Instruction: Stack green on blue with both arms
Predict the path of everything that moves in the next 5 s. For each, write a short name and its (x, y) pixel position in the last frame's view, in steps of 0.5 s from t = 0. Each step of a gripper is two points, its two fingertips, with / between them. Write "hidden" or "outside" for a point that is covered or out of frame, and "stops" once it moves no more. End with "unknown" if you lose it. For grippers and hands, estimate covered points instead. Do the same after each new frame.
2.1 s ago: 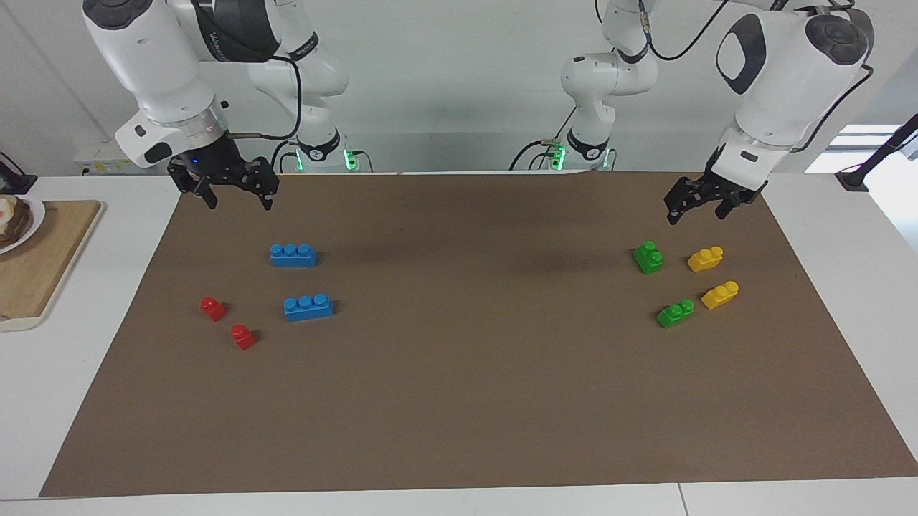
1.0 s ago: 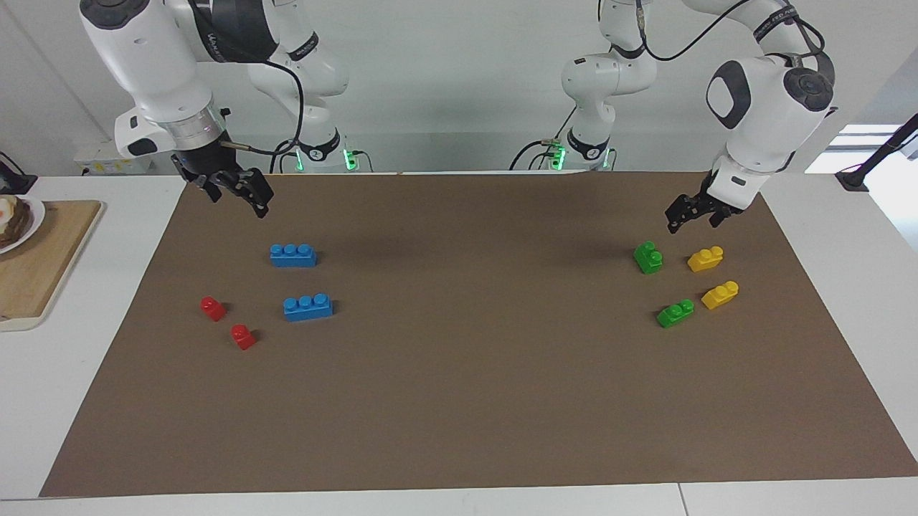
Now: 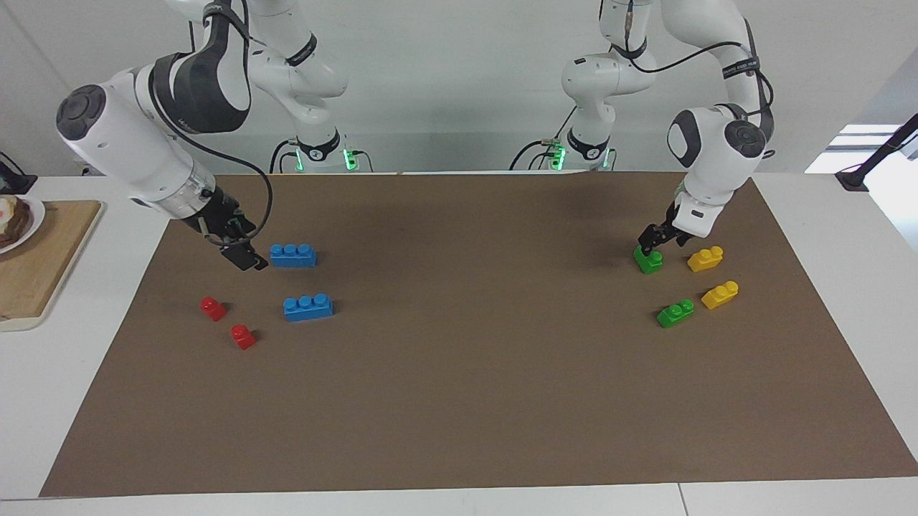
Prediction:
blue toy brick: (308, 307) (308, 307) (308, 307) (308, 307) (308, 307) (308, 307) (310, 304) (331, 307) (393, 301) (466, 290) (490, 290)
green toy brick: (648, 258) (648, 258) (648, 258) (648, 258) (656, 259) (661, 262) (653, 251) (627, 240) (602, 248) (585, 263) (550, 267)
robot's left gripper: (647, 252)/(679, 243) (638, 263)/(667, 256) (637, 261)/(666, 255) (643, 260)/(655, 258) (649, 261)/(662, 258) (658, 264)/(670, 259) (652, 258)/(661, 249) (636, 243)/(641, 232) (610, 257)/(612, 244) (592, 271)/(592, 258) (551, 272)/(549, 259)
robot's right gripper: (252, 232)/(263, 265) (265, 257)/(269, 293) (276, 279)/(278, 315) (286, 282)/(288, 317) (291, 289)/(292, 322) (294, 293)/(294, 324) (297, 302)/(297, 318) (309, 309)/(310, 322) (387, 302)/(387, 315) (453, 290)/(454, 302) (478, 290)/(479, 301)

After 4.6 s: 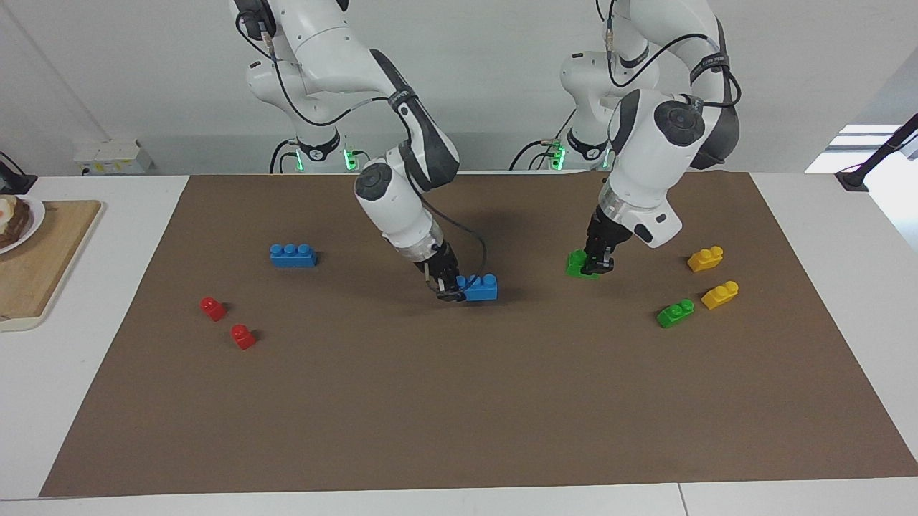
blue toy brick: (476, 288) (491, 290) (495, 291) (495, 291) (495, 291) (495, 291) (495, 291) (495, 291) (492, 292) stops
green toy brick: (582, 265) (543, 265) (510, 263) (509, 271) (506, 275) (503, 278) (502, 279) (501, 281) (499, 283) stops
robot's left gripper: (588, 272)/(587, 259) (540, 269)/(538, 256) (520, 270)/(516, 257) (518, 280)/(513, 267) (517, 286)/(513, 274) (508, 284)/(505, 272) (505, 284)/(502, 272) (504, 287)/(502, 275) (511, 294)/(506, 270) (539, 297)/(533, 264) (598, 275)/(602, 241)
robot's right gripper: (461, 288)/(462, 300) (480, 290)/(481, 301) (482, 290)/(482, 301) (482, 290)/(482, 301) (481, 290)/(482, 301) (481, 290)/(482, 301) (481, 290)/(482, 301) (481, 290)/(481, 302) (480, 291)/(480, 302) (469, 294)/(468, 314) (465, 288)/(463, 320)

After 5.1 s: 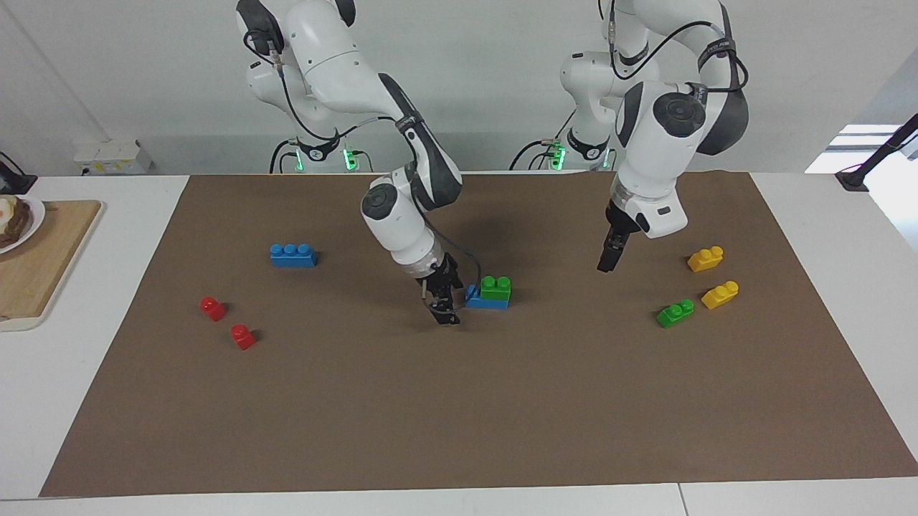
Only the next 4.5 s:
robot's left gripper: (604, 269)/(614, 236) (655, 244)/(683, 222) (677, 232)/(715, 221) (673, 227)/(716, 223) (678, 226)/(719, 222) (674, 214)/(717, 212) (668, 199)/(711, 197) (671, 205)/(715, 203) (665, 215)/(712, 214) (662, 216)/(709, 215)
robot's right gripper: (459, 290)/(456, 323) (409, 297)/(408, 333) (333, 279)/(360, 304) (262, 235)/(310, 241) (229, 220)/(280, 222) (216, 208)/(268, 210) stops

